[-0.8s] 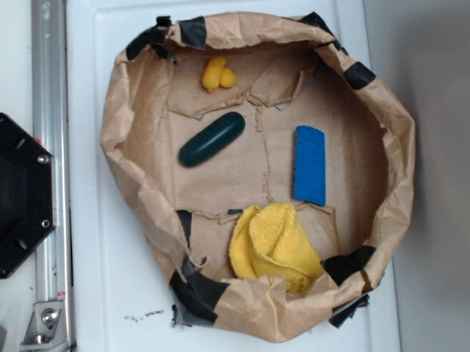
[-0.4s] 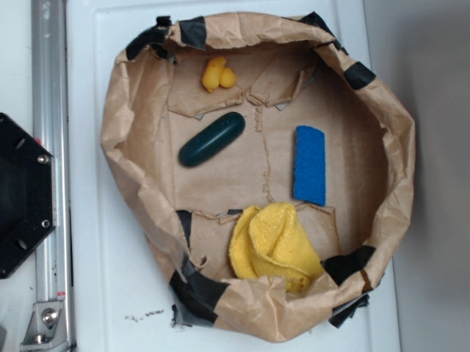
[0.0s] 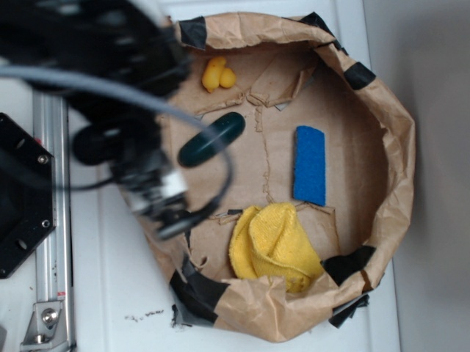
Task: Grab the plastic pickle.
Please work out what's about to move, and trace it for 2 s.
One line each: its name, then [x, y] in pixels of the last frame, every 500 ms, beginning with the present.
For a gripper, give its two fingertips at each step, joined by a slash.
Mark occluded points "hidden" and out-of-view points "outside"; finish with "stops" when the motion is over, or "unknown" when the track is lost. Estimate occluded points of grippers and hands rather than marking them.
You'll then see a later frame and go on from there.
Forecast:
dark green plastic pickle: [211, 139] [211, 139] [211, 140] [208, 138] [199, 142]
black robot gripper: [121, 117]/[170, 187] [207, 123]/[254, 195] [199, 113]/[242, 183] [189, 112]/[221, 171] [182, 119]/[210, 174]

